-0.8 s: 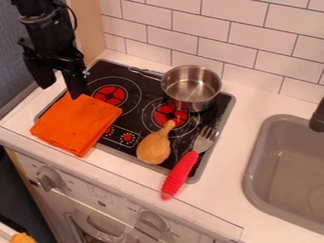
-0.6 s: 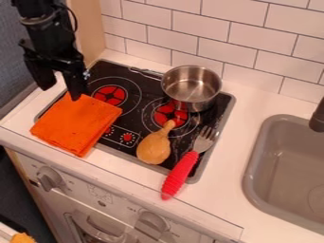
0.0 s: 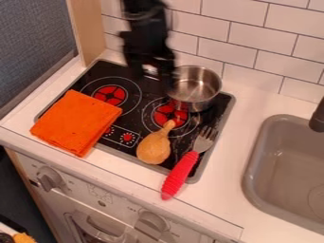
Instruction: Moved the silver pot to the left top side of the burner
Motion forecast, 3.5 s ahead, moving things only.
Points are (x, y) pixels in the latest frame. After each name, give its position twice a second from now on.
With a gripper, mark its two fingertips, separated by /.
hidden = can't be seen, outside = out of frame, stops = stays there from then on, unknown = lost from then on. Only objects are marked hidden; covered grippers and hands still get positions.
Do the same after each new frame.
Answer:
silver pot: (189, 87) (190, 88) (191, 90) (187, 90) (156, 68) (115, 63) (101, 79) (106, 80)
black robot gripper: (138, 78)/(167, 90) (200, 89)/(228, 101) (205, 102)/(218, 109) (204, 100)/(210, 104) (173, 70)/(178, 73) (129, 62)/(135, 65) (116, 85)/(123, 89) (104, 57)/(124, 67)

